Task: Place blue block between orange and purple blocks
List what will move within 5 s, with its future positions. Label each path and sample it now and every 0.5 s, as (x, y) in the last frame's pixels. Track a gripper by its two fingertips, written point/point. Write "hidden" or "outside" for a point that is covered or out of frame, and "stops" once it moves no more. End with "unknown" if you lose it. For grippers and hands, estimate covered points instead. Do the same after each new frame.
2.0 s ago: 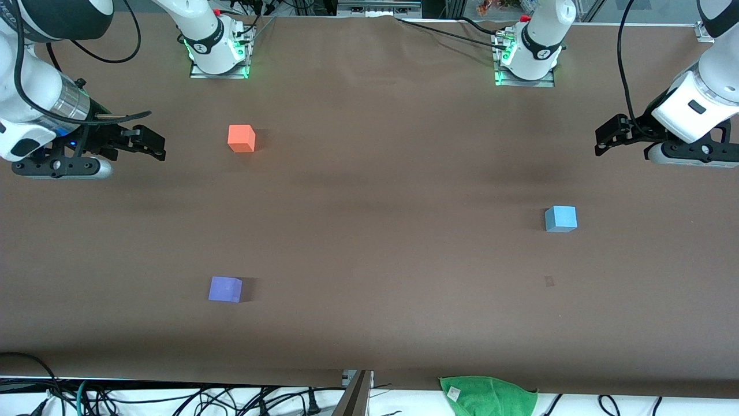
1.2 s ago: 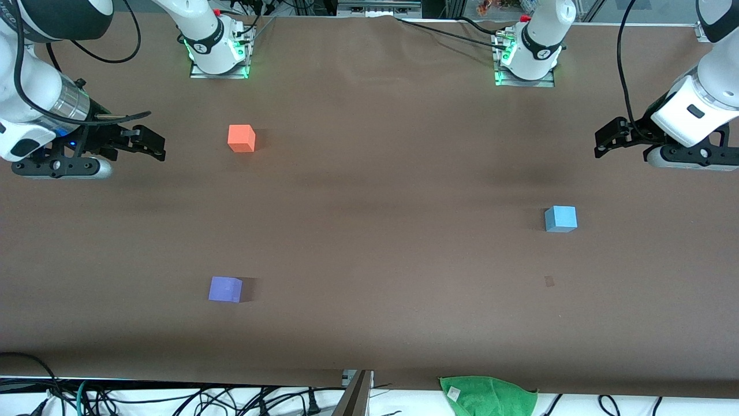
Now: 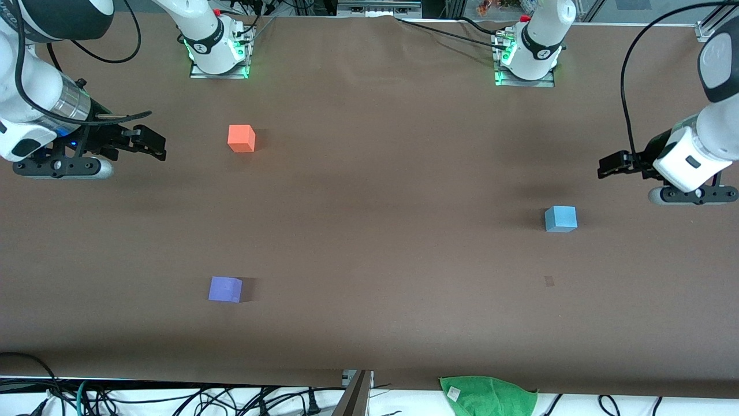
light blue block: (561, 218) (561, 218) (561, 218) (561, 218) (561, 218) (561, 218) (561, 218) (559, 219) (535, 217) (488, 211) hidden
robot's left gripper: (600, 175)/(640, 175) (575, 217)/(611, 216) (560, 233)/(593, 233) (546, 220)/(576, 220) (544, 218)/(574, 219) (549, 218)/(579, 218) (554, 216)/(572, 215) (555, 216)/(572, 216) (537, 213)/(555, 213) (444, 197)/(464, 196) (397, 197)/(414, 194)

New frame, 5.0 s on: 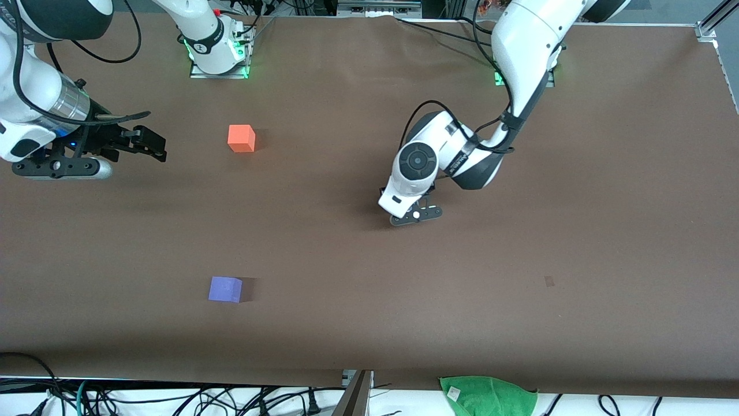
light blue block: hidden hidden hidden (405, 199) (405, 199) (405, 199) (405, 199) (405, 199) (405, 199) (405, 199) (386, 202)
robot's left gripper: (396, 197)/(413, 194) (395, 197)/(412, 193) (392, 197)/(422, 190) (435, 165)/(471, 153) (537, 134)/(583, 129) (601, 159)/(647, 160) (601, 121)/(646, 125) (590, 139)/(636, 146) stops
robot's right gripper: (119, 158)/(163, 158) (119, 159)/(162, 159) (122, 165)/(166, 164) (159, 180)/(199, 178) (220, 179)/(258, 171) (345, 189)/(378, 183) (381, 184)/(412, 179) (389, 189)/(419, 183) (393, 200)/(422, 194) (395, 202)/(423, 196) (397, 205)/(417, 200)

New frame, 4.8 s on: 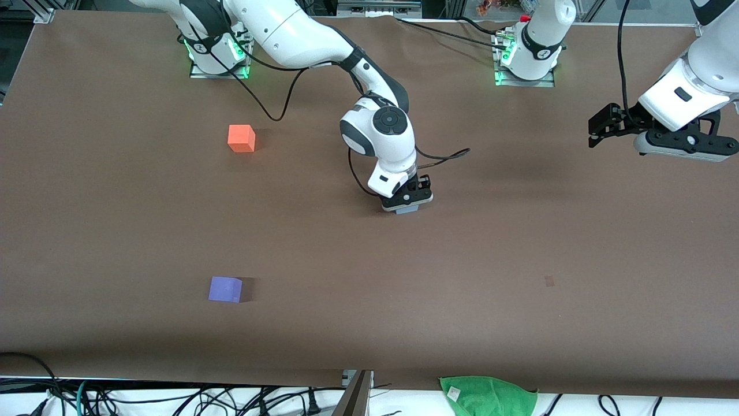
light blue block: (405, 199) (351, 208) (296, 216) (241, 225) (238, 217) stops
robot's right gripper: (396, 204)/(418, 199) (388, 213)/(406, 209) (315, 228)/(335, 226) (230, 230)/(250, 230) (224, 215)/(242, 214) (225, 216)/(243, 215) (225, 216)/(243, 215) (219, 216)/(244, 215) stops

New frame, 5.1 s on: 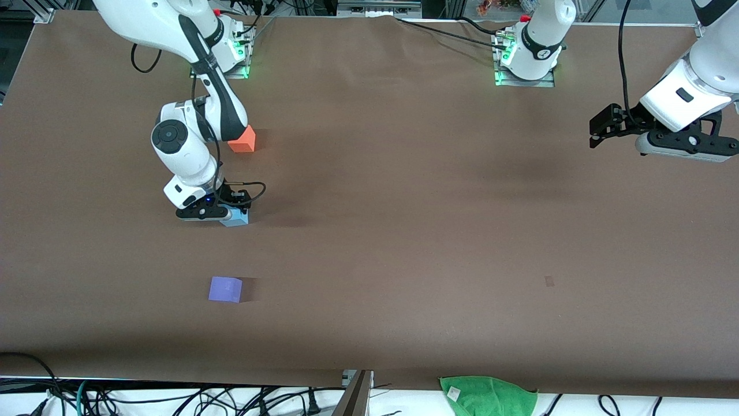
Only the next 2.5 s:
robot's right gripper: (218, 212)/(244, 211) (220, 208)/(245, 210) (222, 208)/(247, 210) (218, 205)/(248, 206) (198, 178)/(233, 176) (139, 138)/(182, 130)

